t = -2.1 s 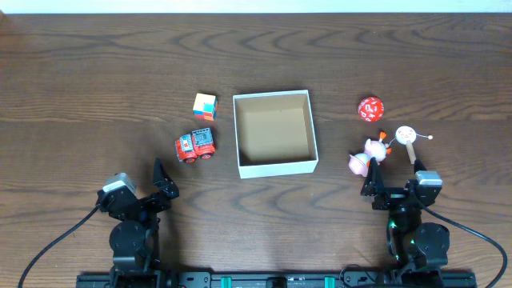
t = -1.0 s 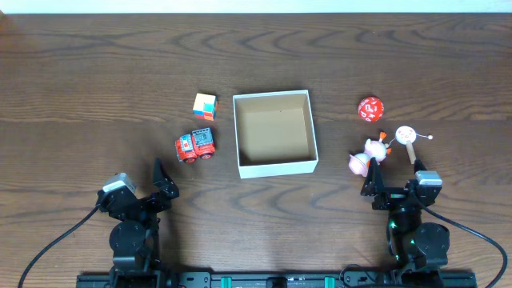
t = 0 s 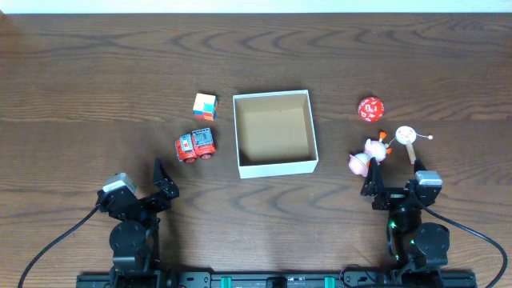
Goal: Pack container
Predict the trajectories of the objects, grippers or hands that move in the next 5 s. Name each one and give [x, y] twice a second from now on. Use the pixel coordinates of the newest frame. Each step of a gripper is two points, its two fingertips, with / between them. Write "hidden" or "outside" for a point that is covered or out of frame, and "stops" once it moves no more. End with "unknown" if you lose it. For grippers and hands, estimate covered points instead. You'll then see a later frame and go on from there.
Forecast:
red toy fire truck: [195, 146] [195, 146] [195, 146] [195, 146] [195, 146] [195, 146] [194, 148] [192, 151] [189, 155] [180, 153] [179, 152]
robot's left gripper: [120, 175]/[157, 160] [133, 169]/[171, 160] [122, 134]/[166, 122] [150, 117]/[189, 105] [163, 125]/[199, 110] [195, 137]/[211, 126] [214, 139]/[215, 139] [205, 136]/[206, 136] [202, 143]/[203, 143] [185, 137]/[186, 137] [185, 125]/[186, 124]

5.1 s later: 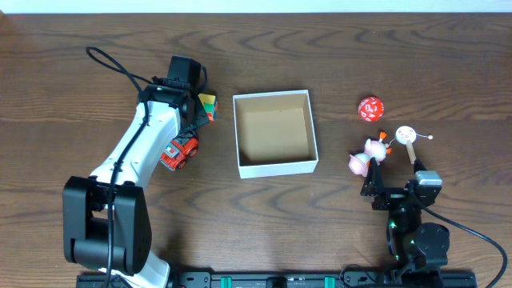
red toy fire truck: [179, 151] [179, 151] [178, 151] [177, 151] [177, 150] [177, 150] [177, 150] [176, 150] [175, 150] [167, 118] [190, 110]
robot's left gripper: [185, 123]/[186, 123] [167, 107]/[191, 108] [156, 126]/[191, 140] [151, 130]/[185, 145] [162, 134]/[194, 151] [162, 139]/[194, 155] [160, 142]/[191, 157] [168, 145]/[181, 152] [167, 143]/[181, 150] [156, 121]/[170, 128] [180, 111]/[195, 113]

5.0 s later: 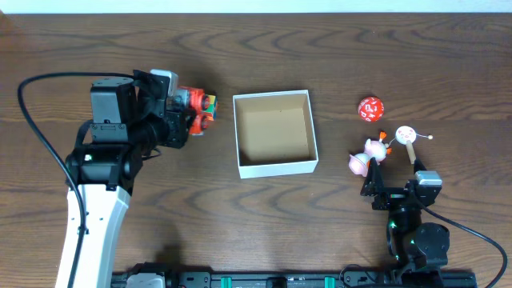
red toy fire truck: [190, 110] [252, 118] [278, 127] hidden hidden hidden hidden hidden [254, 145] stops
robot's left gripper: [180, 111]/[195, 113] [242, 119]/[256, 122] [262, 124]/[277, 127] [253, 133]/[268, 135] [251, 143]/[265, 145] [249, 143]/[263, 145] [242, 143]/[267, 147] [251, 126]/[276, 130] [207, 102]/[240, 102] [157, 80]/[190, 76] [169, 92]/[205, 102]

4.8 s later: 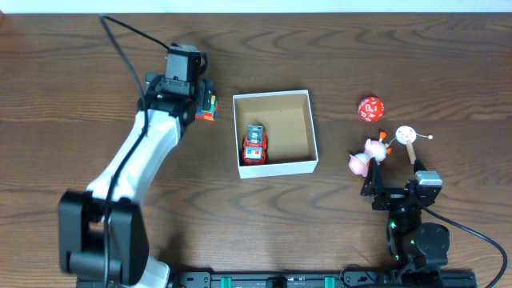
multicoloured puzzle cube: [205, 106] hidden hidden hidden hidden [212, 81] [263, 110] [294, 128] hidden hidden hidden
robot's left gripper: [160, 85]/[198, 91] [181, 90]/[215, 101] [188, 101]/[222, 108] [193, 104]/[219, 109] [198, 101]/[214, 105] [201, 81]/[220, 86] [270, 113]/[287, 123] [282, 122]/[298, 132] [273, 110]/[288, 120] [254, 102]/[270, 111] [254, 110]/[268, 119]

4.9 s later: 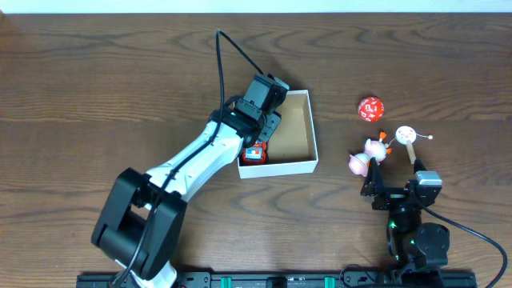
robot's left gripper: [254, 109]/[269, 118] [248, 107]/[268, 119] [247, 99]/[268, 111] [166, 82]/[205, 76] [113, 105]/[156, 89] stops
robot's right gripper: [374, 159]/[415, 161] [374, 159]/[415, 161] [374, 159]/[415, 161] [374, 159]/[415, 161] [374, 159]/[415, 161] [374, 159]/[415, 161] [372, 164]/[411, 168] [377, 144]/[421, 152] [357, 151]/[396, 159] [351, 148]/[387, 158] [366, 158]/[367, 159]

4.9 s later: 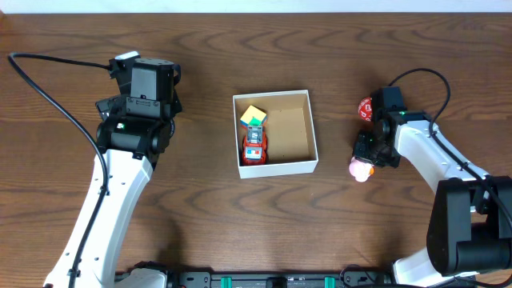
pink and white toy duck: [368, 158] [368, 149] [310, 139] hidden hidden hidden hidden [280, 154] stops
robot's right gripper: [365, 157]/[368, 158] [365, 143]/[366, 143] [310, 138]/[310, 137] [284, 134]/[284, 134] [288, 140]/[293, 137] [282, 144]/[301, 135] [291, 143]/[311, 134] [389, 138]/[428, 143] [413, 146]/[450, 153] [400, 145]/[428, 148] [402, 145]/[429, 147]

